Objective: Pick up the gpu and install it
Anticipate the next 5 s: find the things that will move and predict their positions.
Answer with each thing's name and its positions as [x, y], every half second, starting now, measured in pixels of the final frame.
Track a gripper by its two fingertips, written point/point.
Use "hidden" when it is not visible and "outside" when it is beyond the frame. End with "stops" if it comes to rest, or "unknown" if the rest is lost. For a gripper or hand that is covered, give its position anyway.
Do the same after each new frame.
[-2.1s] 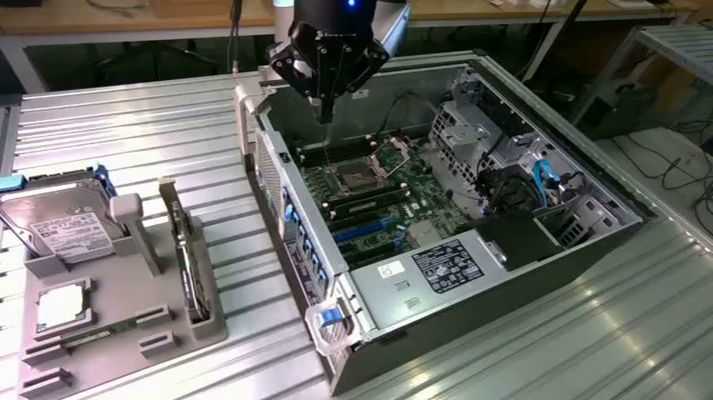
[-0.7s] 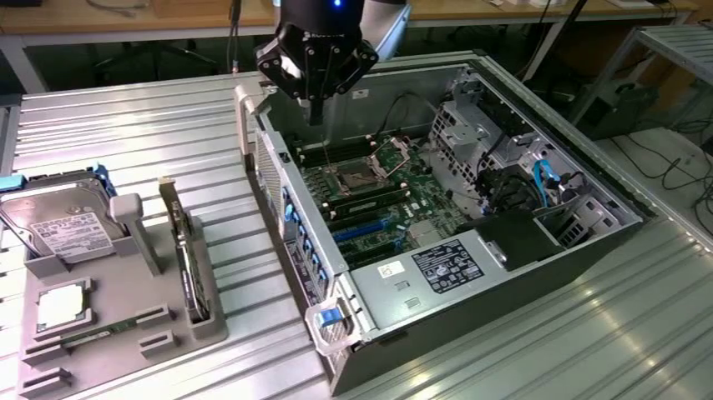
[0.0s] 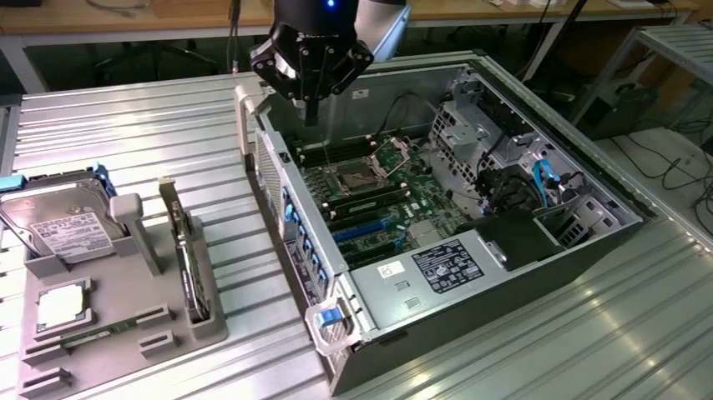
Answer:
gripper: [309, 121]/[308, 121] [286, 125]/[285, 125] [280, 127]/[279, 127] [276, 128]/[275, 128] [272, 129]/[271, 129] [268, 130]/[268, 130] [264, 131]/[264, 131] [260, 132]/[260, 132] [256, 133]/[255, 133] [251, 135]/[250, 135] [246, 136]/[245, 136]

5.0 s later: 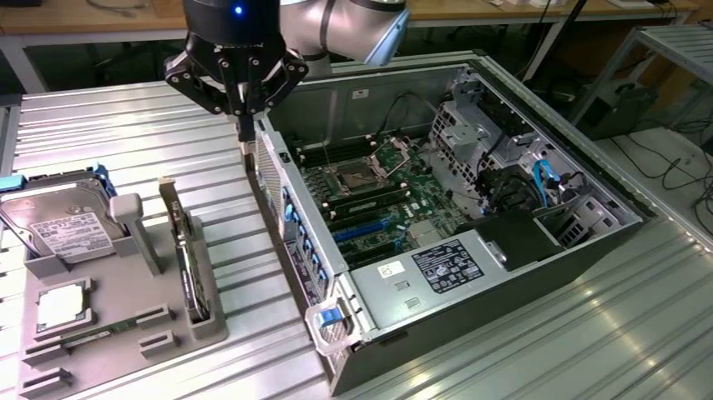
gripper: [246, 136]/[245, 136] [241, 137]/[240, 138] [236, 139]/[235, 139] [231, 140]/[230, 140] [226, 142]/[225, 142] [220, 143]/[219, 143] [213, 145]/[213, 145] [207, 147]/[207, 147] [202, 148]/[201, 148] [196, 150]/[196, 150] [191, 151]/[190, 151]

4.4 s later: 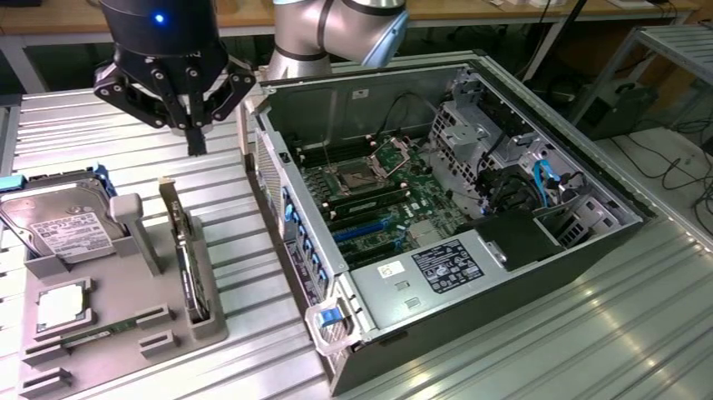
gripper: [197, 149]/[197, 149] [192, 151]/[191, 151] [185, 154]/[184, 154] [177, 157]/[176, 157] [168, 160]/[167, 160] [161, 163]/[160, 163] [154, 165]/[154, 165] [146, 168]/[146, 168] [137, 171]/[136, 171] stops

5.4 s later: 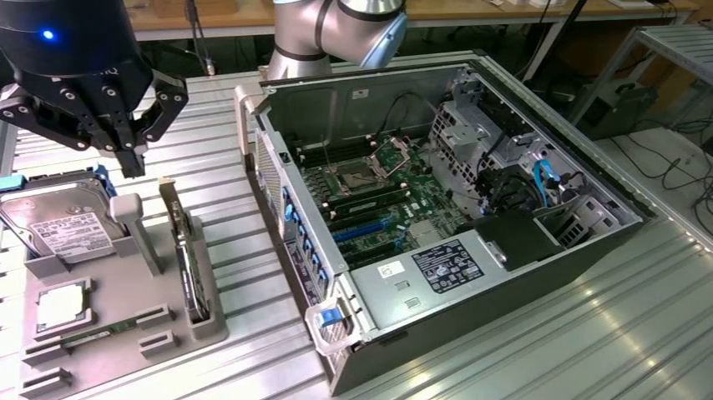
gripper: [137, 171]/[136, 171] [148, 169]/[124, 173] [160, 166]/[110, 173] [165, 165]/[107, 174] [167, 167]/[110, 177] [168, 170]/[111, 180] [168, 171]/[111, 182] [169, 173]/[112, 183] [169, 174]/[113, 185] stops

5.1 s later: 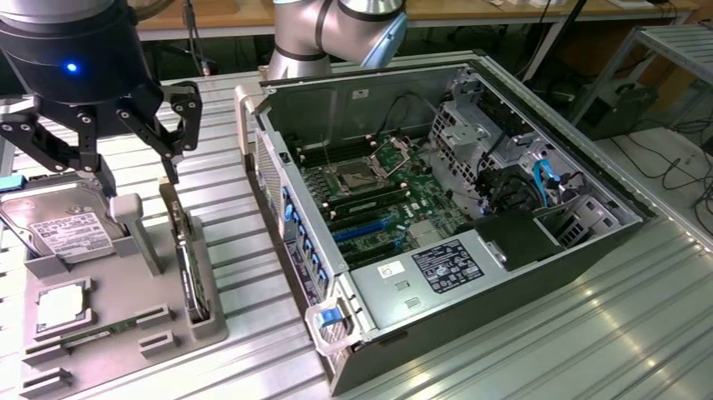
gripper: [171, 179]/[115, 190] [171, 180]/[116, 191] [172, 181]/[117, 192] [172, 183]/[117, 193] [173, 184]/[118, 195] [173, 186]/[119, 197] [174, 188]/[120, 199] [175, 190]/[121, 200] stops

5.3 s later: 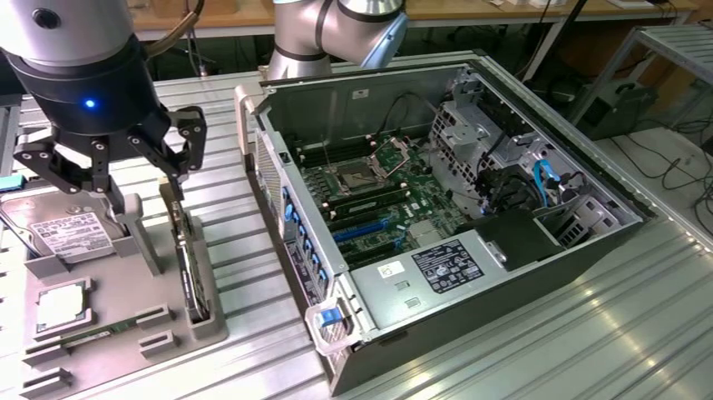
gripper: [177, 196]/[124, 208] [180, 207]/[128, 220] [183, 216]/[131, 228] [186, 224]/[136, 236] [187, 226]/[137, 238] [188, 227]/[138, 239] [188, 229]/[139, 241] [189, 230]/[140, 243] [189, 232]/[141, 245] stops

